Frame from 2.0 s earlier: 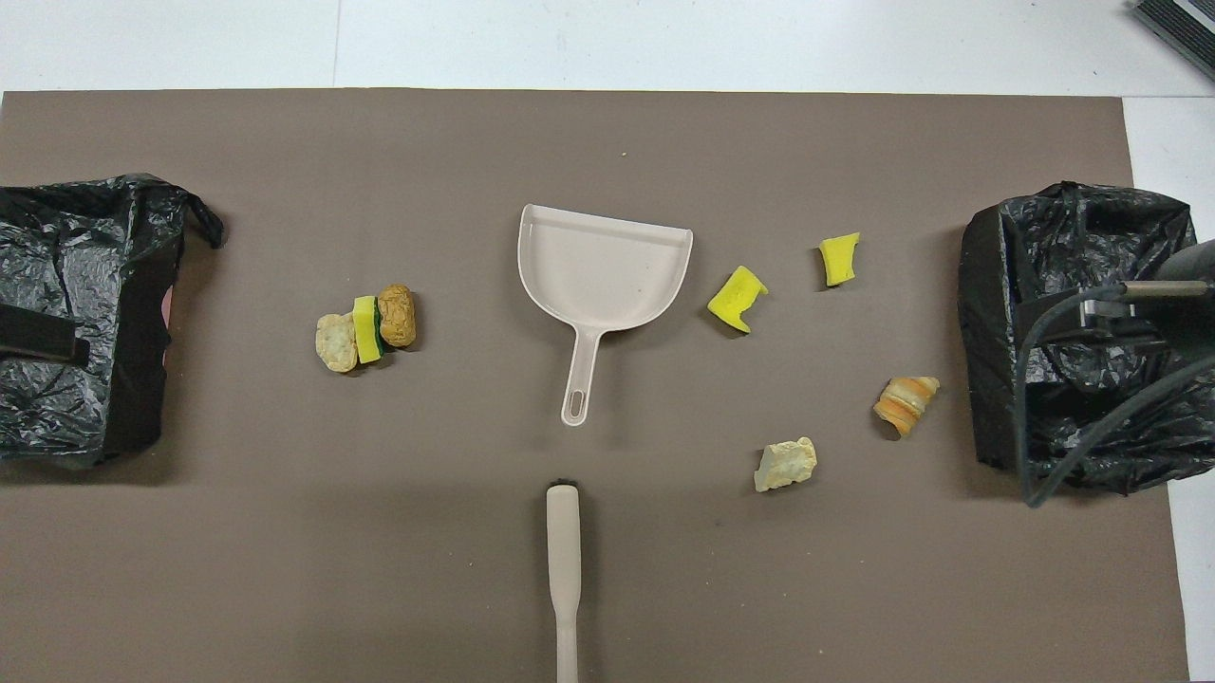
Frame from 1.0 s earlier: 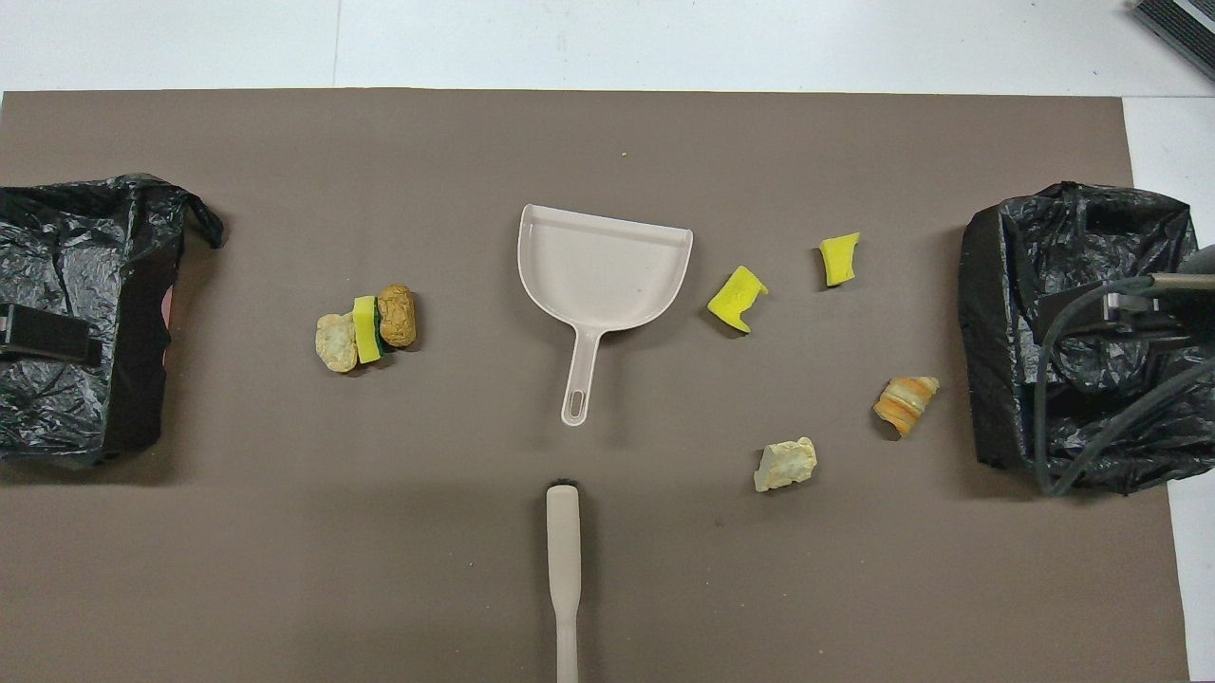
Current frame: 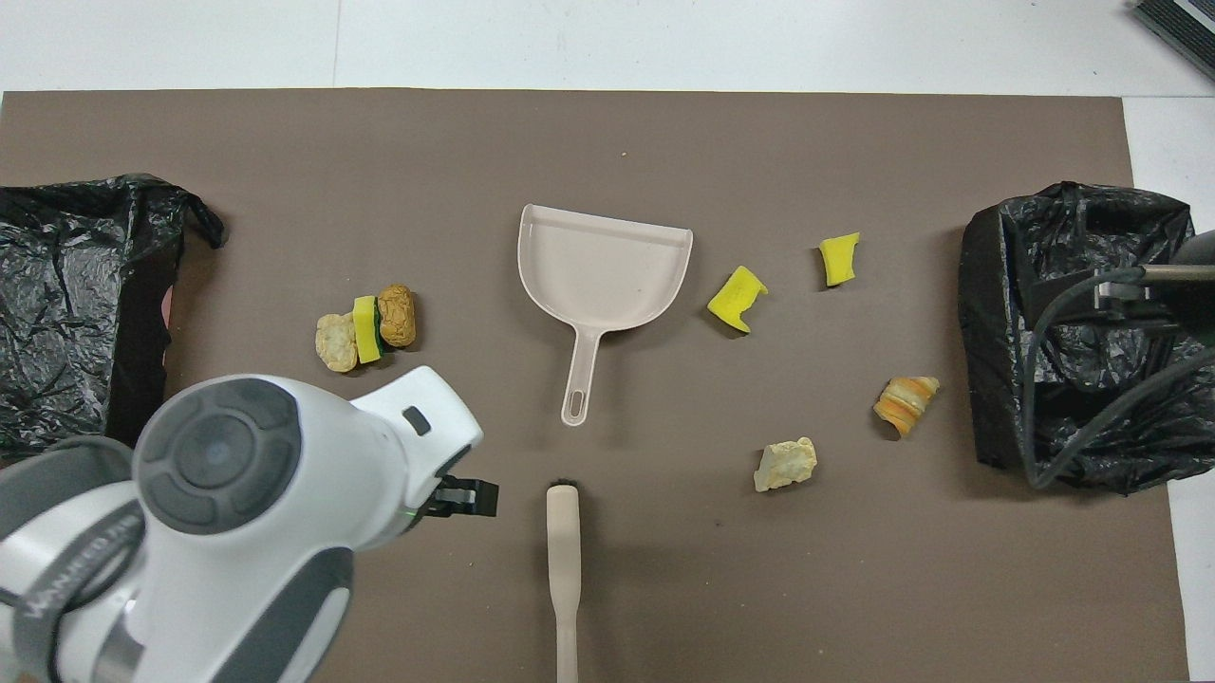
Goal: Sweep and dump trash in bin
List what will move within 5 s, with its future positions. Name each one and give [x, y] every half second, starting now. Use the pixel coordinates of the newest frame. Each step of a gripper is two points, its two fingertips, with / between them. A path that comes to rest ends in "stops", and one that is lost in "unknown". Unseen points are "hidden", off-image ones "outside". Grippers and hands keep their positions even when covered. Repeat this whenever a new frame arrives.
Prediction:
beige dustpan: [600, 285] [600, 285] [600, 285] [600, 285] [600, 285] [600, 285] [600, 285] [600, 285] [600, 288] [588, 285] [566, 265]
beige hand brush: [564, 588] [564, 588] [564, 588] [564, 588] [565, 588] [556, 576] [490, 528] [336, 446] [199, 342] [205, 323] [216, 339]
robot's left gripper: [466, 496]/[376, 489] [572, 592]/[491, 587] [599, 639]/[523, 635] [603, 664]/[529, 657] [592, 657]/[552, 654] [574, 641]/[553, 640] [508, 579]/[487, 579] [348, 512]/[324, 512] [184, 399]/[159, 401] [219, 373]/[196, 376] [223, 390]/[201, 394]
robot's right gripper: [1146, 322]/[1033, 315] [1071, 284]/[967, 277] [963, 245]/[872, 233] [830, 231]/[750, 215] [704, 261]/[630, 246] [633, 288]/[562, 277] [610, 315]/[539, 307] [626, 349]/[556, 343] [616, 359]/[575, 356] [599, 362]/[575, 362] [605, 339]/[582, 348]

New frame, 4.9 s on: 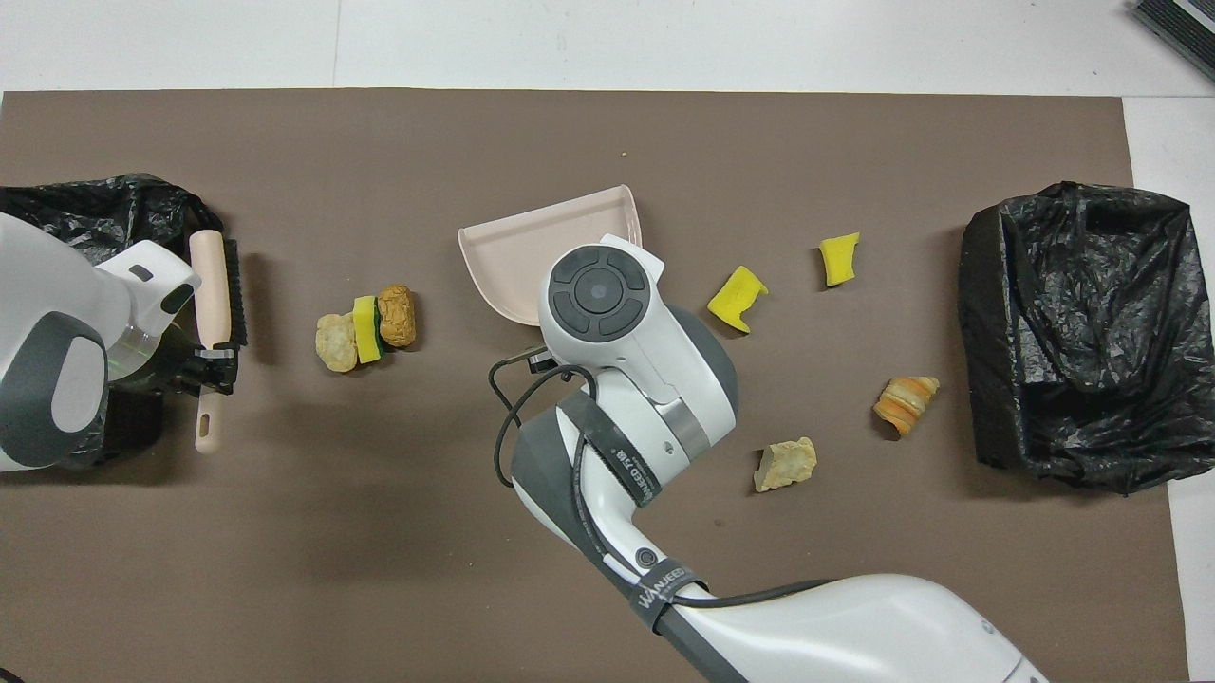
beige dustpan: [564, 271] [578, 243] [602, 259] [611, 276] [605, 296] [592, 305] stops
beige hand brush: [213, 334] [231, 355] [244, 344] [259, 350] [358, 364] [433, 366] [474, 382] [501, 384] [478, 349] [423, 277] [442, 266]
pale bread piece: [336, 341] [336, 341] [336, 341] [338, 341] [396, 340] [473, 331] [519, 340] [551, 341] stops
yellow sponge piece: [366, 328] [366, 328] [366, 328] [368, 328] [416, 318] [481, 298] [512, 257] [525, 234] [518, 222] [527, 229] [536, 274]
brown nugget: [397, 315] [397, 315] [397, 315] [398, 315] [439, 300] [490, 273] [495, 256] [497, 246] [498, 240] [499, 244] [500, 261]
robot's left gripper: [221, 382]/[199, 386] [243, 406]/[222, 410] [254, 390]/[233, 396] [277, 391]/[257, 399] [376, 409]/[356, 414] [451, 410]/[432, 414] [496, 428]/[477, 429] [512, 442]/[492, 442] [499, 412]/[478, 410] [401, 322]/[380, 319] [435, 313]/[415, 309]
robot's right gripper: [598, 349]/[576, 356] [667, 294]/[651, 312] [697, 279]/[688, 301] [704, 276]/[700, 299] [694, 280]/[694, 304] [680, 287]/[681, 311] stops

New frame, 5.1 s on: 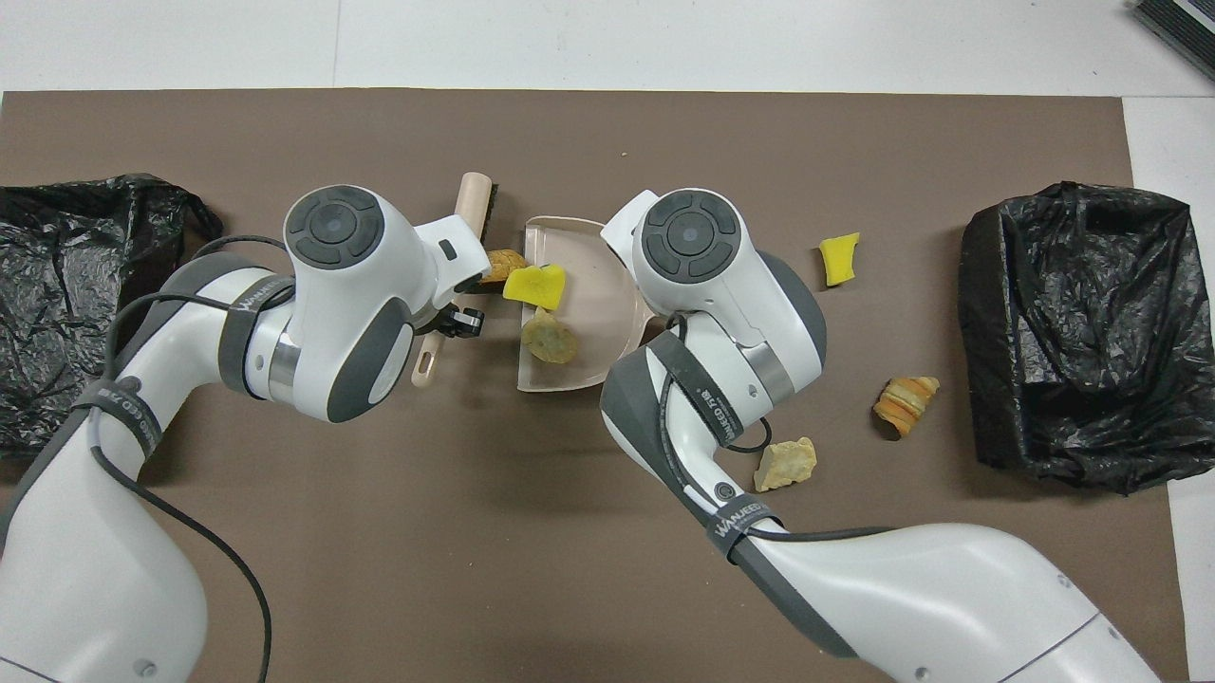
beige dustpan: [590, 307] [590, 308] [585, 313] [595, 309] [621, 281] [646, 254] [673, 236] [728, 211] [829, 209] [970, 241] [1110, 289]
beige hand brush: [456, 273] [504, 313] [508, 311] [447, 333] [453, 431] [503, 491] [545, 517] stops
pale bread piece: [551, 340] [564, 348] [562, 357] [571, 353] [599, 328] [622, 304] [647, 288] [698, 264] [794, 265] [931, 299] [1075, 347]
yellow sponge piece: [535, 286] [596, 305] [608, 317] [618, 310] [644, 284] [670, 261] [696, 245] [751, 222] [851, 223] [990, 256] [1133, 303]
brown nugget: [501, 266] [546, 299] [558, 305] [565, 299] [591, 274] [615, 247] [641, 229] [695, 204] [795, 202] [935, 235] [1080, 282]
robot's left gripper: [448, 327]/[430, 322] [504, 367]/[485, 364] [506, 363]/[486, 361] [450, 387]/[427, 389] [463, 493]/[439, 495] [523, 540]/[501, 542] [558, 569]/[537, 572] [562, 572]/[542, 574] [566, 549]/[507, 558] [493, 449]/[417, 464] [340, 406]/[258, 410]
robot's right gripper: [681, 292]/[680, 315] [681, 296]/[680, 319] [678, 301]/[678, 324] [683, 297]/[683, 320] [723, 264]/[723, 288] [755, 243]/[754, 268] [775, 235]/[772, 259] [827, 213]/[823, 239] [936, 197]/[930, 224] [1095, 237]/[1090, 264] outside

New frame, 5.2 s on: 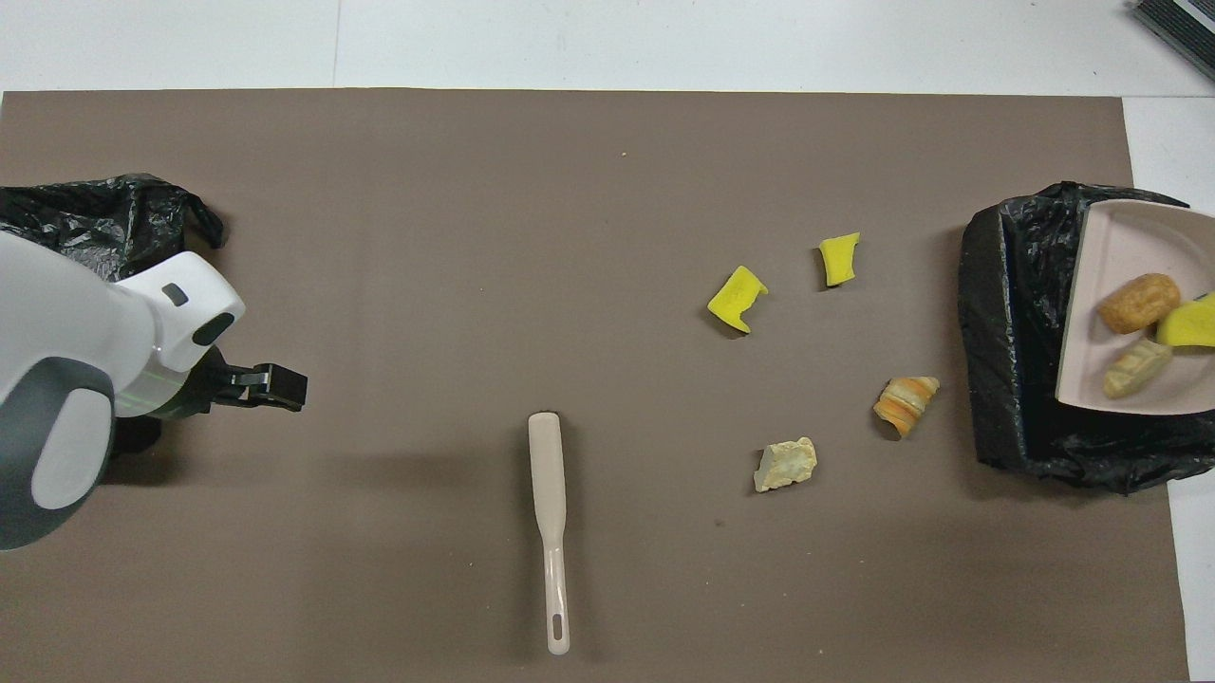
beige dustpan: [1166, 311] [1184, 324] [1160, 318] [1188, 309] hidden hidden hidden [1057, 236] [899, 186] [732, 161] [617, 182]
pale bread piece: [1135, 370] [1152, 377] [1079, 367] [1038, 345] [1038, 345] [1038, 345] [1038, 345] [1038, 345] hidden [1038, 345] [1038, 345]
yellow sponge piece: [1190, 324] [1205, 338] [1153, 328] [1161, 324] [1134, 311] [1113, 300] hidden hidden hidden [1112, 298] [1112, 298]
brown nugget: [1139, 304] [1158, 316] [1070, 308] [1033, 290] [1033, 290] [1033, 290] hidden hidden [1033, 290] stops
robot's left gripper: [291, 398]/[206, 401] [214, 389]/[114, 391] [182, 377]/[76, 380] [175, 350]/[65, 353] stops
robot's right gripper: outside outside outside outside outside outside outside outside/[1207, 276] [1011, 234]/[990, 259] [784, 235]/[758, 248] [657, 264]/[632, 269]

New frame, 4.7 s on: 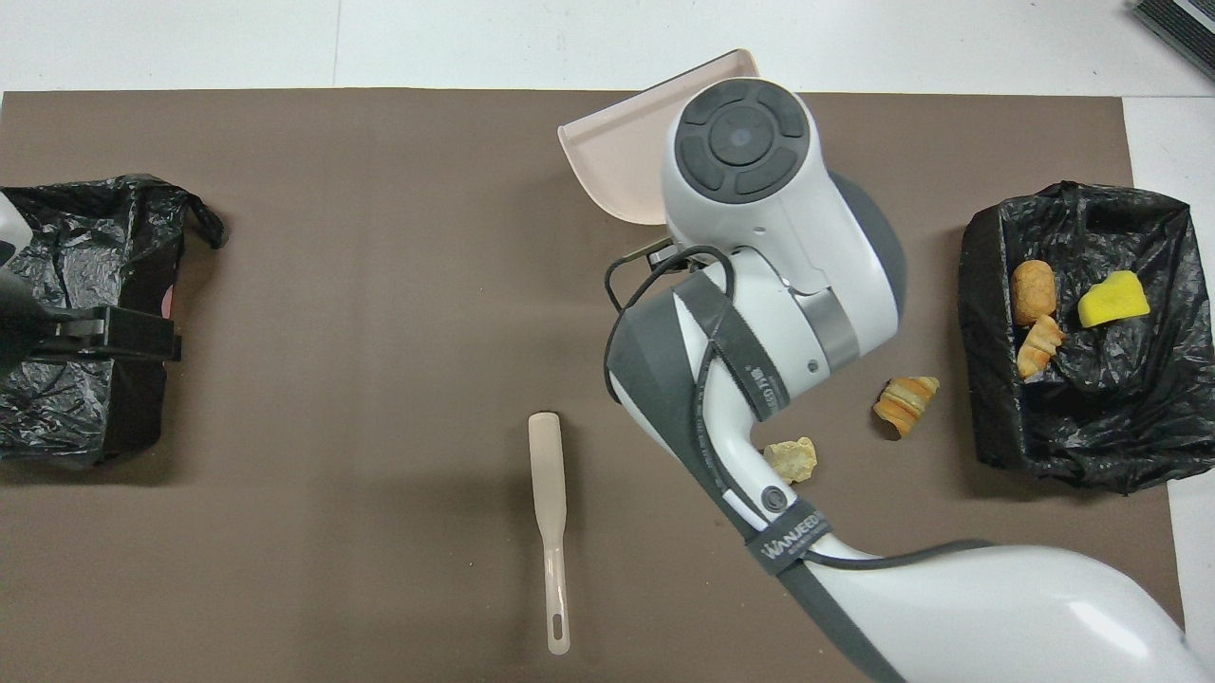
beige dustpan: [674, 159] [584, 194] [563, 213] [537, 230] [536, 241] [540, 245] stops
robot's left gripper: [167, 346]/[58, 350] [167, 346]/[58, 350] [167, 346]/[58, 350] [167, 346]/[58, 350] [166, 346]/[57, 350] [166, 346]/[57, 350] [171, 347]/[62, 350] [210, 296]/[108, 298] [368, 245]/[282, 249] [512, 256]/[437, 257] [562, 289]/[491, 287]
robot's right gripper: [725, 245]/[700, 255] [614, 275]/[589, 278] [576, 296]/[551, 296] [554, 307]/[529, 307] [543, 328]/[520, 328] [551, 322]/[527, 321] [566, 309]/[537, 308] [602, 281]/[536, 277] [660, 285]/[577, 278] [675, 418]/[595, 422] [638, 516]/[560, 523]

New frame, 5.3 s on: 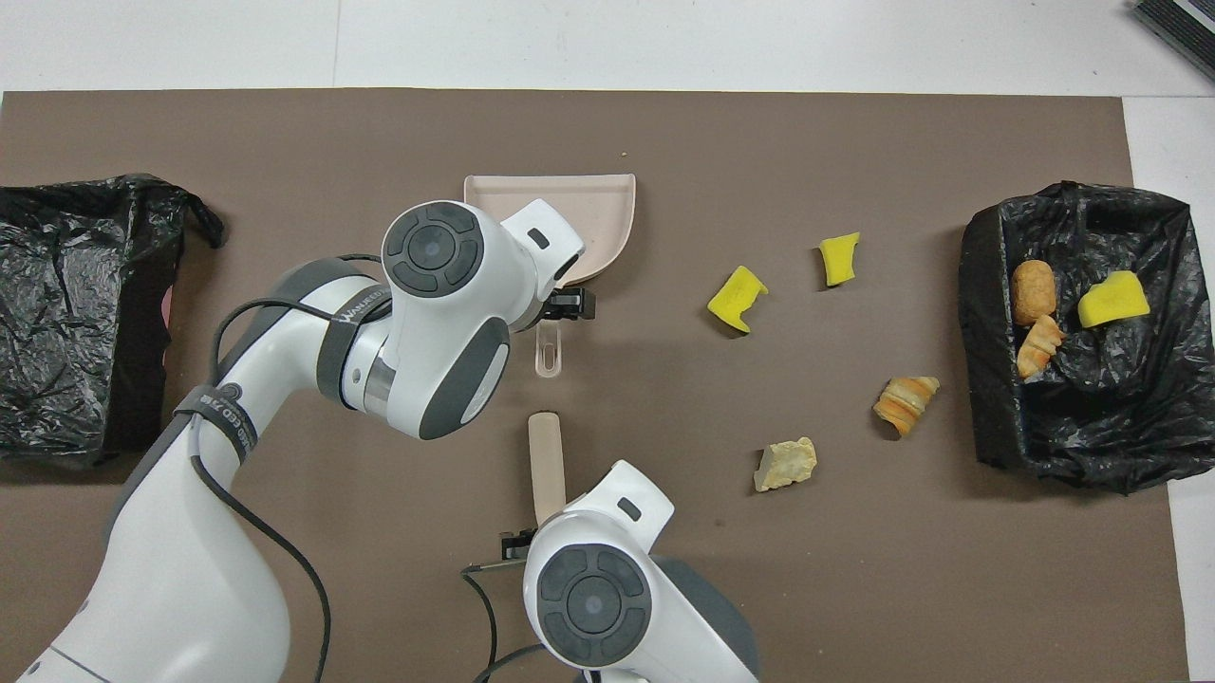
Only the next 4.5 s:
beige dustpan: [549, 245] [549, 245] [543, 236] [513, 197] [474, 243] [459, 299] [455, 309] [460, 336] [485, 366] [499, 376]
beige hand brush: [551, 524] [551, 524] [551, 524] [551, 524] [551, 524] [551, 523] [557, 511] [597, 473] [697, 452] [827, 444]
robot's left gripper: [569, 309]/[499, 307] [572, 327]/[514, 325] [546, 321]/[523, 320] [463, 290]/[442, 279] [370, 303]/[359, 281] [348, 343]/[341, 320] [346, 349]/[339, 326] [339, 362]/[335, 339] [390, 397]/[388, 373] [388, 402]/[386, 379]
robot's right gripper: [612, 531]/[535, 536] [595, 537]/[520, 543] [596, 535]/[522, 541] [592, 545]/[519, 553] [586, 574]/[520, 584] [575, 593]/[530, 601] [569, 586]/[548, 587] [604, 545]/[582, 543] [684, 536]/[661, 530] [808, 510]/[786, 501]

